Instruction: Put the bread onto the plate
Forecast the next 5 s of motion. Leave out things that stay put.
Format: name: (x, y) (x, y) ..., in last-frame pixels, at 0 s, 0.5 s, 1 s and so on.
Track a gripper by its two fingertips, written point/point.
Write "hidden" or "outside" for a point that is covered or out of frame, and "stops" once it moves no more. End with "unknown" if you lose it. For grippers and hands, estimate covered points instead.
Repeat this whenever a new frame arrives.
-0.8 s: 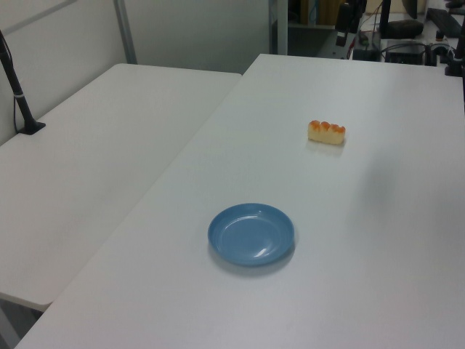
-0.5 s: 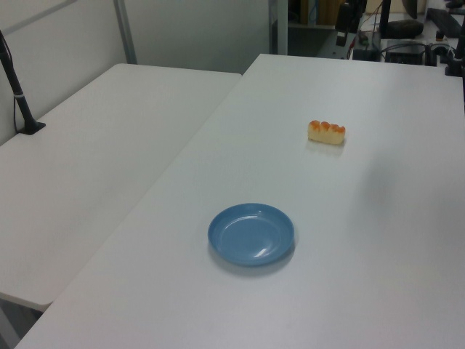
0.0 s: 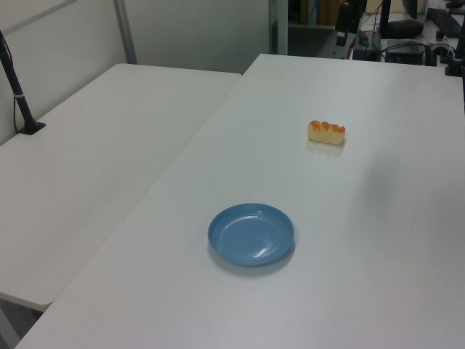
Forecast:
bread roll: (326, 132) (326, 132) (326, 132) (326, 132) (326, 132) (326, 132) (323, 134) (308, 122) (289, 150) (270, 188) (260, 214)
gripper: (351, 34)/(340, 47) (354, 33)/(342, 46) (360, 32)/(351, 45) (362, 52)/(355, 68) (345, 86)/(335, 101) (340, 111)/(329, 127) (326, 133)/(316, 145) (312, 115)/(303, 123) (288, 149)/(276, 157) (271, 192)/(258, 201) (260, 210)/(246, 220)

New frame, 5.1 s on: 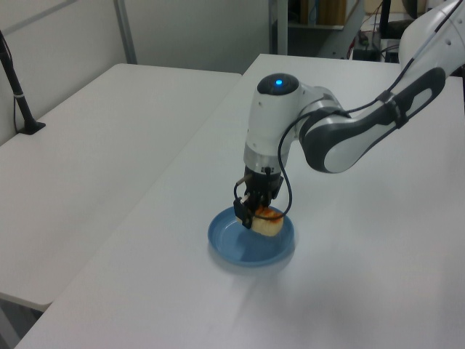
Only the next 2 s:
bread roll: (259, 219) (259, 230) stops
gripper: (260, 215)/(247, 226) (261, 223)/(243, 239) (257, 201)/(232, 220) (294, 114)/(266, 131) (356, 27)/(334, 40)

